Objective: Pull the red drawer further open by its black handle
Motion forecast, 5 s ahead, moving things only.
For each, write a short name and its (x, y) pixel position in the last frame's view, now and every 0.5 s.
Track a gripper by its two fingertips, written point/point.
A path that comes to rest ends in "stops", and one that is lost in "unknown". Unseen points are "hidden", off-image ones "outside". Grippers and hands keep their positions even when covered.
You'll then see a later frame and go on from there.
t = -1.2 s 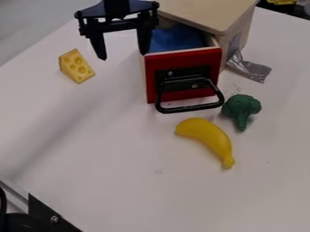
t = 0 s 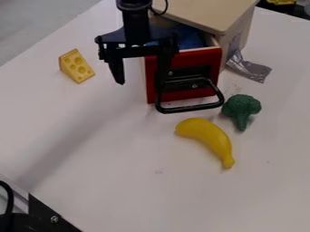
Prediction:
red drawer with black handle: (180, 65) (180, 65) (180, 65) (180, 65) (180, 65) (180, 65) (180, 65) (175, 66) (170, 66) (169, 67) (167, 68)
black robot gripper: (122, 83)/(161, 80) (124, 92)/(163, 88) (126, 101)/(166, 97) (129, 109)/(168, 105) (131, 112)/(170, 108) (133, 115)/(171, 109) (141, 114)/(168, 109) (148, 114)/(161, 110) (142, 113)/(151, 110) (133, 110)/(142, 110) (125, 109)/(133, 110)

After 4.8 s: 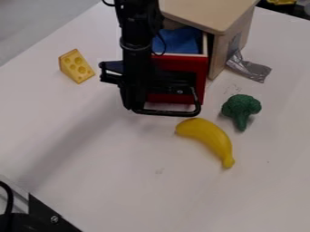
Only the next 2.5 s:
black robot gripper: (128, 109)/(137, 110) (119, 108)/(128, 109) (114, 107)/(122, 108) (112, 104)/(120, 105) (110, 101)/(118, 102) (110, 97)/(118, 99)

